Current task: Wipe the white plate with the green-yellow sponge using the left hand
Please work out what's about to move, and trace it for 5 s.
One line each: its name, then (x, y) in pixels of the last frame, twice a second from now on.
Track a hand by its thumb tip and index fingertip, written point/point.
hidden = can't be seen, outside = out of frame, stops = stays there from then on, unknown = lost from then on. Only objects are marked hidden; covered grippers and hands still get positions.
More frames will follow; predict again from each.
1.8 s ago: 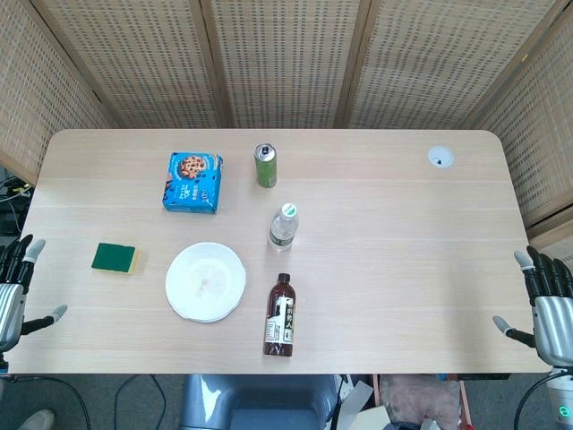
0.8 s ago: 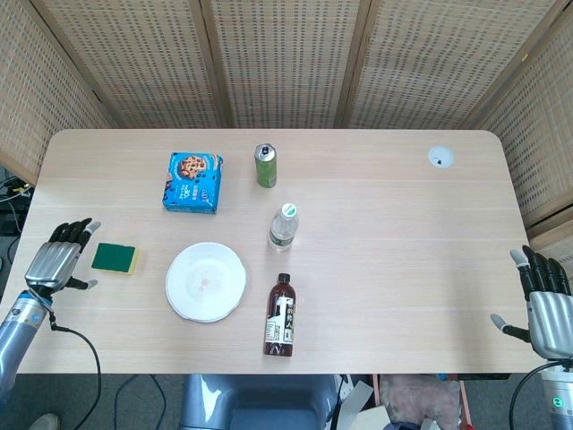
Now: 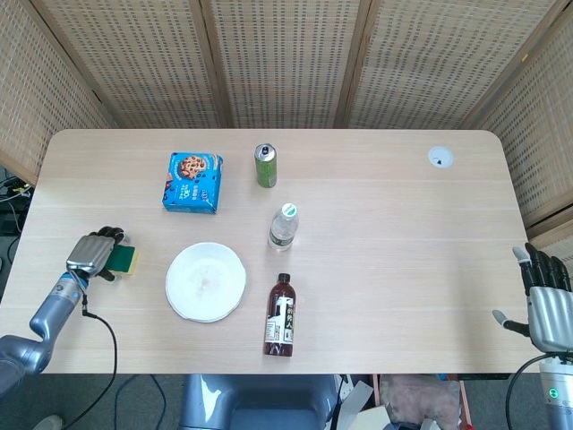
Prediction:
green-yellow sponge: (115, 259) (119, 255) (172, 276) (208, 301) (213, 298) (212, 288) (213, 290) (212, 280) (206, 281) (198, 278) (193, 280)
left robot hand: (117, 279)/(128, 239) (121, 271)/(130, 239) (167, 294)/(186, 259) (201, 317)/(223, 283) (207, 315)/(228, 282) (208, 306)/(227, 272) (211, 308)/(227, 273) (209, 298)/(225, 265) (202, 298)/(220, 266) (194, 295)/(213, 263) (189, 297)/(209, 265)

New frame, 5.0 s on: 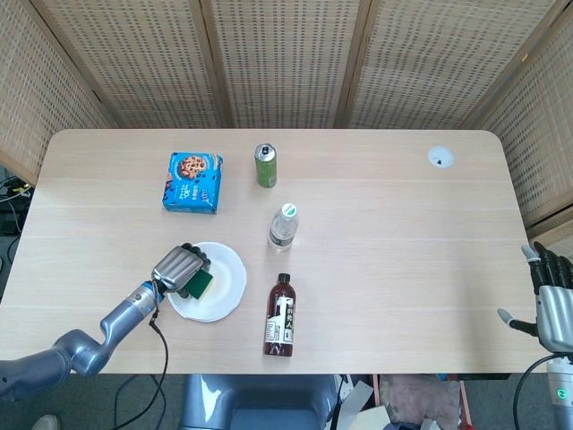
green-yellow sponge: (193, 280) (197, 276) (200, 278) (206, 280) (211, 277) (218, 275) (207, 283) (207, 280) (219, 279) (222, 284) (216, 280)
white plate: (207, 282) (214, 281) (218, 280) (221, 279) (221, 279) (220, 279) (214, 283) stops
left robot hand: (189, 297)/(209, 265) (192, 292)/(212, 262) (195, 294)/(216, 263) (200, 295)/(221, 264) (206, 293)/(226, 262) (212, 291)/(234, 261) (201, 298)/(223, 268) (201, 295)/(221, 265) (216, 295)/(233, 263) (220, 302)/(235, 268) (215, 298)/(229, 264)

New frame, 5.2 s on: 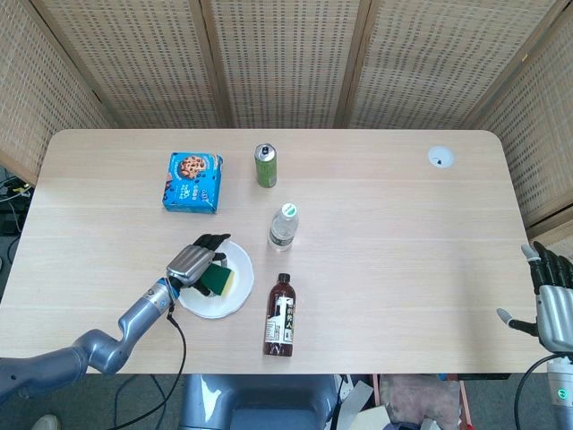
green-yellow sponge: (213, 278) (215, 279) (200, 268) (194, 271) (196, 265) (203, 270) (208, 272) (206, 271) (213, 274) (209, 271) (208, 263)
left robot hand: (212, 296)/(226, 262) (213, 297)/(228, 263) (194, 283)/(215, 253) (188, 286)/(211, 257) (189, 279)/(213, 252) (195, 283)/(220, 257) (201, 285)/(225, 259) (199, 285)/(223, 257) (206, 288)/(229, 260) (203, 285)/(225, 258) (202, 278)/(223, 248)

